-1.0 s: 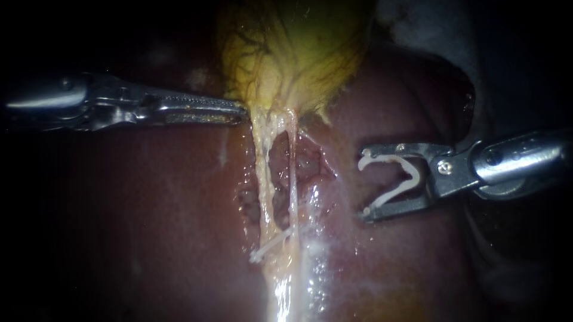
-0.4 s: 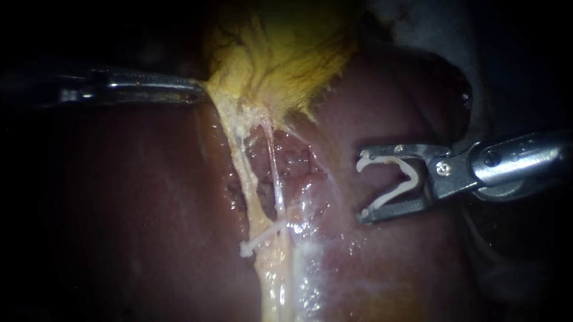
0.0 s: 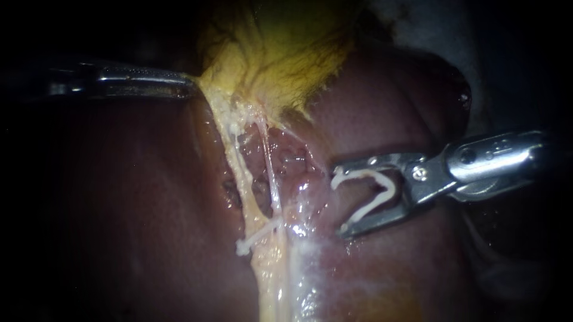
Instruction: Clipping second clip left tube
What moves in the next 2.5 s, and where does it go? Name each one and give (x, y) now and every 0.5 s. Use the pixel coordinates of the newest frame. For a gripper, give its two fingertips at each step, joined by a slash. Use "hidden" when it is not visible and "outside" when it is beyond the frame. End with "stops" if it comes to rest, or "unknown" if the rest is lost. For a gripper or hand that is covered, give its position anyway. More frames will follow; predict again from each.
white surgical clip: (365, 194) (311, 199) (290, 202) (277, 215) (264, 227) (256, 234)
right gripper: (333, 171)/(339, 233) (278, 180)/(288, 236) (262, 185)/(269, 236) (249, 201)/(258, 249) (235, 216)/(248, 261) (227, 225)/(242, 268)

